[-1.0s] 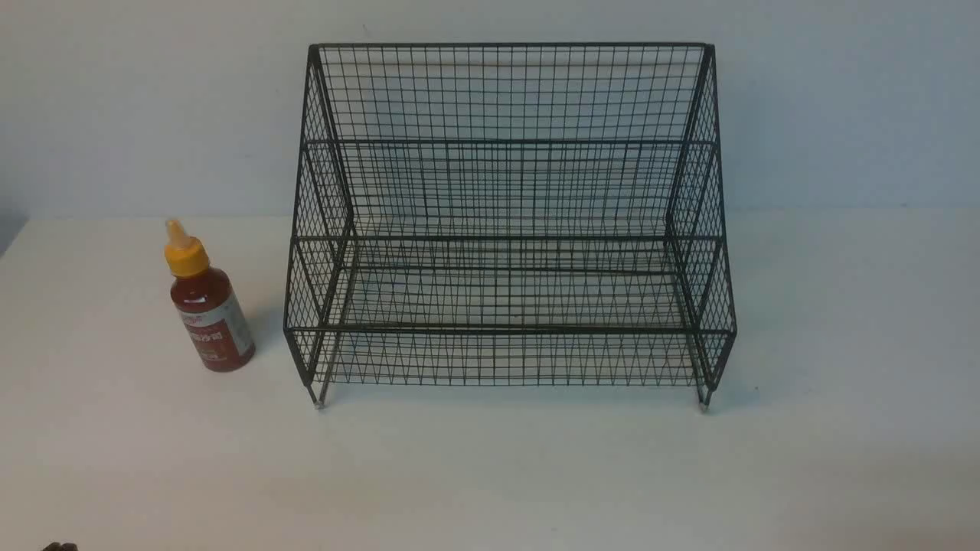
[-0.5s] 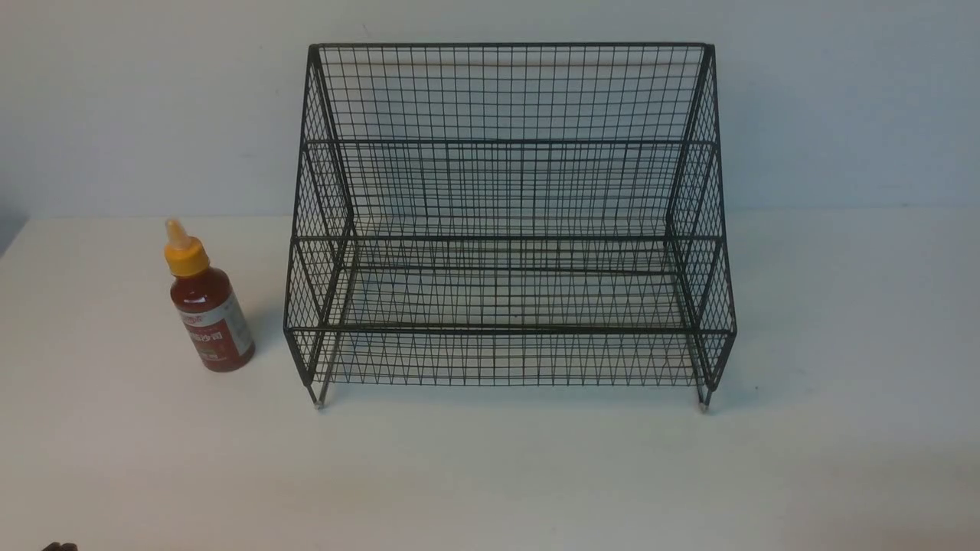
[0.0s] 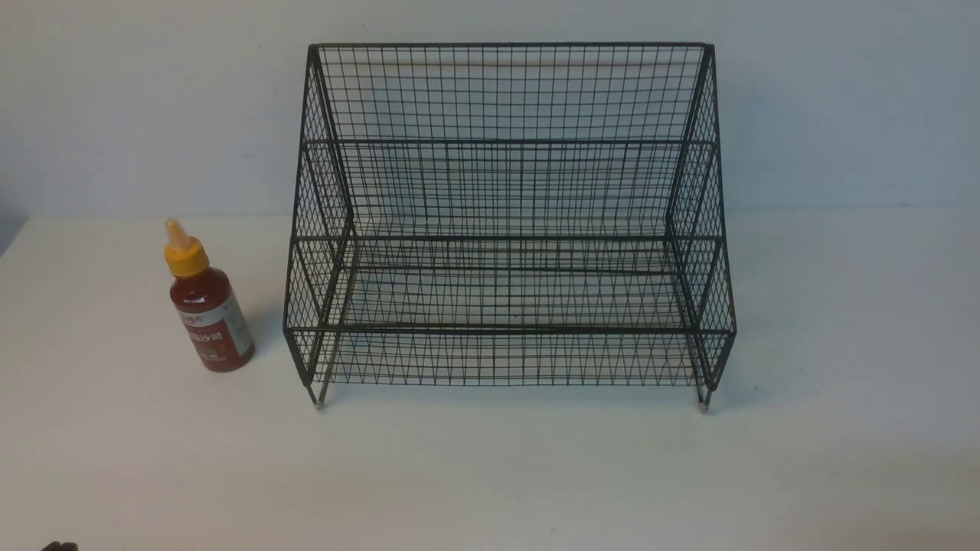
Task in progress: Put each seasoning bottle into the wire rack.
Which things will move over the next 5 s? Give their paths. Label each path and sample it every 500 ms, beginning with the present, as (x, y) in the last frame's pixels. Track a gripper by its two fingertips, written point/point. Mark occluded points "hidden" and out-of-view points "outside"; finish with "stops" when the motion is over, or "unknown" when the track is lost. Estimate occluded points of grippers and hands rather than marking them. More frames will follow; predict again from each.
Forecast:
red sauce bottle with yellow cap: (207, 306) (207, 306) (207, 306) (207, 306) (207, 306) (207, 306) (198, 309) (139, 202) (291, 155) (378, 147) (392, 230)
robot's left gripper: outside outside outside (75, 255)/(138, 251) (118, 197)/(181, 186) (151, 220)/(209, 211) (169, 230)/(201, 227) (99, 91)/(141, 90) (269, 26)/(307, 29) (374, 51)/(407, 55) (396, 146)/(425, 151)

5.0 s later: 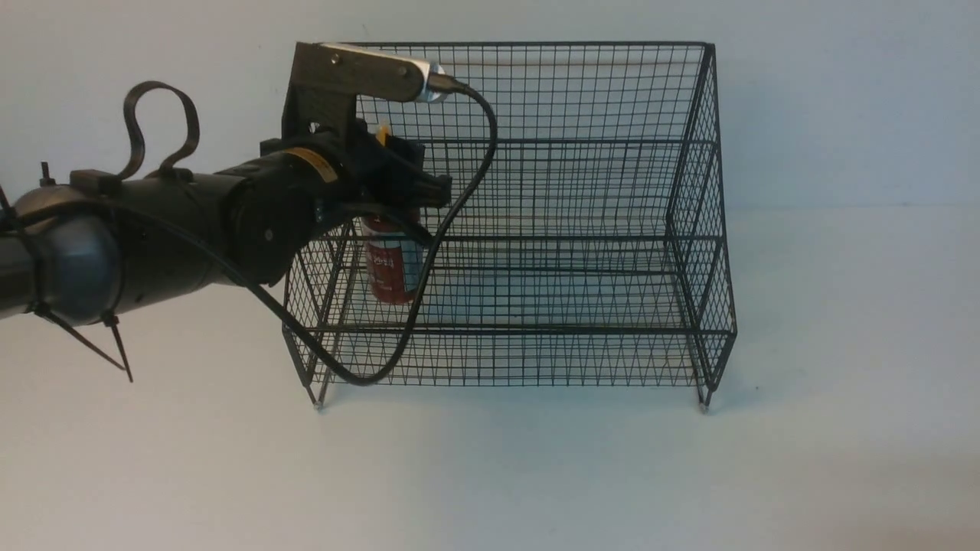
red sauce bottle with yellow cap: (392, 230) (395, 234) (408, 248) stops
robot's left gripper: (396, 146)/(425, 151) (397, 162)/(428, 168) (391, 169)/(432, 178) (332, 75)/(343, 78) (34, 102)/(34, 102) outside outside (70, 545)/(70, 545) stops

